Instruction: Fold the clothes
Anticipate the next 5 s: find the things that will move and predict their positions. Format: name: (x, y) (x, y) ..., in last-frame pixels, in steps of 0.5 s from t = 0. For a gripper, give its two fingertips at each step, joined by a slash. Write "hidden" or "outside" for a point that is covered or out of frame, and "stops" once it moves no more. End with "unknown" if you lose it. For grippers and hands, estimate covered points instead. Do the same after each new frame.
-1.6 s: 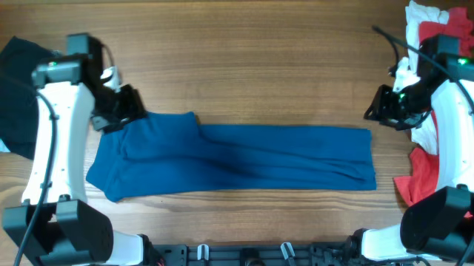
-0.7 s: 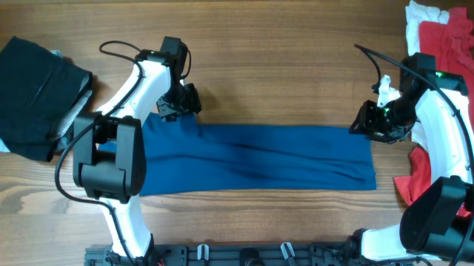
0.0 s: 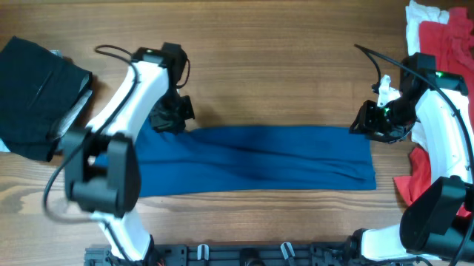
blue shirt: (224, 158) (226, 158) (228, 158) (230, 158) (230, 159) (223, 163) (219, 166) (218, 167) (217, 167) (220, 152) (233, 135)
robot's left gripper: (179, 133)/(179, 133) (191, 171)/(192, 171) (199, 166)/(212, 165) (154, 143)/(170, 138) (131, 142)/(146, 137) (125, 167)/(125, 167) (118, 177)/(126, 173) (119, 178)/(125, 175) (120, 178)/(127, 174) (133, 147)/(136, 145) (144, 126)/(153, 120)
robot's right gripper: (352, 131)/(365, 135) (352, 131)/(365, 136) (352, 131)/(365, 136) (352, 131)/(365, 136) (351, 131)/(365, 136) (351, 131)/(365, 136) (351, 131)/(365, 136) (348, 136)/(366, 143) (336, 148)/(357, 156) (347, 127)/(347, 127) (371, 122)/(371, 122)

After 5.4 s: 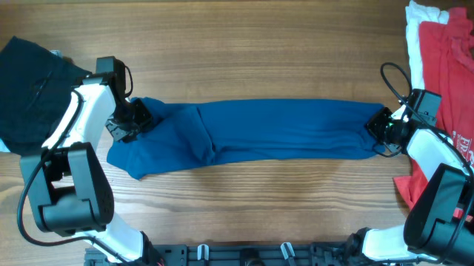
robot's left gripper: (138, 138)/(149, 130) (147, 141)/(147, 141) (122, 158)/(127, 153) (164, 137)/(171, 135) (206, 160)/(218, 160) (208, 159)/(208, 159) (214, 121)/(214, 121) (211, 112)/(217, 111) (157, 105)/(167, 102) (161, 115)/(181, 115) (165, 120)/(165, 120)

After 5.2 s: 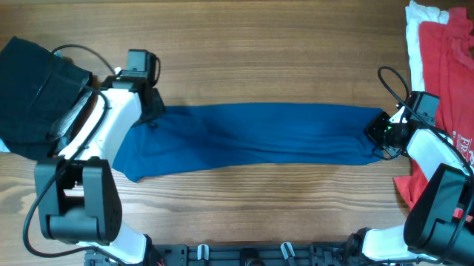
blue shirt: (240, 136) (244, 136) (249, 137) (239, 136) (229, 136) (228, 136) (228, 136) (228, 136) (227, 136) (223, 135) (212, 136)
robot's left gripper: (144, 114)/(144, 114) (139, 126)/(150, 121) (155, 149)/(164, 145) (151, 151)/(162, 147) (151, 151)/(162, 146) (151, 150)/(163, 145) (142, 151)/(167, 141) (149, 145)/(178, 136) (156, 146)/(181, 138) (151, 142)/(179, 134) (156, 139)/(168, 134)
robot's right gripper: (369, 131)/(370, 133) (369, 132)/(370, 133) (382, 129)/(383, 129) (339, 114)/(340, 114) (296, 117)/(297, 117) (270, 123)/(286, 122) (303, 125)/(324, 128) (306, 124)/(328, 127) stops

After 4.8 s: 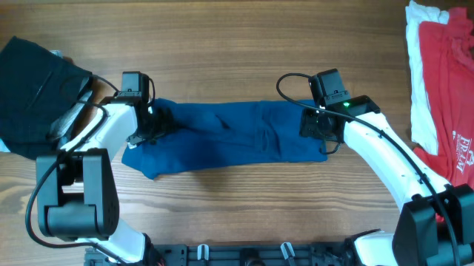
blue shirt: (221, 134) (198, 139) (200, 136) (215, 134) (225, 135) (226, 134) (226, 134) (226, 134) (227, 136) (230, 137) (231, 137)
robot's left gripper: (144, 139)/(172, 129) (146, 154)/(148, 153) (142, 110)/(143, 110) (208, 111)/(210, 111) (240, 111)/(254, 108) (155, 98)/(172, 89) (174, 133)/(191, 124) (179, 143)/(197, 134) (179, 144)/(197, 134) (175, 148)/(193, 139) (174, 148)/(192, 139)
robot's right gripper: (306, 127)/(329, 130) (308, 127)/(330, 130) (329, 127)/(352, 132) (329, 130)/(353, 135) (329, 131)/(352, 135) (284, 127)/(304, 125) (226, 156)/(242, 138) (223, 165)/(235, 146) (273, 158)/(277, 158) (276, 133)/(285, 134) (243, 131)/(257, 124)

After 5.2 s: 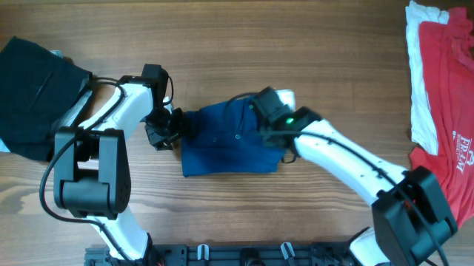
blue shirt: (232, 137) (235, 139) (230, 143) (227, 146) (230, 146) (230, 146) (214, 138) (134, 106) (48, 76) (44, 79) (39, 82)
robot's left gripper: (174, 148)/(192, 139) (171, 149)/(188, 141) (172, 105)/(192, 97) (170, 155)/(183, 151) (163, 167)/(179, 161) (187, 118)/(210, 111) (220, 135)/(221, 135) (109, 74)/(111, 74) (22, 64)/(23, 63) (8, 53)/(9, 51) outside
robot's right gripper: (280, 131)/(281, 131) (300, 134)/(308, 135) (254, 158)/(260, 157) (263, 164)/(269, 164) (282, 124)/(292, 124) (299, 116)/(314, 116) (300, 118)/(314, 119) (301, 121)/(316, 122) stops

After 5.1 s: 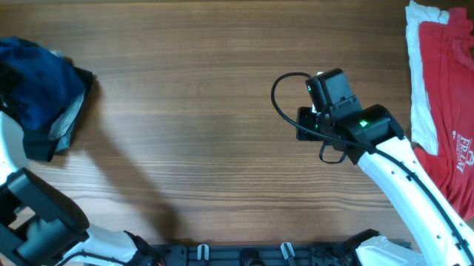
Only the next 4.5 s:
blue shirt: (38, 83) (37, 88) (37, 93) stops
robot's left gripper: outside outside outside outside (135, 50)/(167, 41) (144, 147)/(182, 139) (113, 145)/(157, 141) (113, 155)/(157, 151) stops
robot's right gripper: (300, 121)/(317, 122) (299, 121)/(317, 121) (300, 125)/(318, 125) (297, 126)/(322, 127) (276, 101)/(314, 103) (316, 102)/(354, 110) (350, 145)/(387, 158) (350, 145)/(386, 160) (343, 132)/(380, 133) (319, 143)/(357, 132)

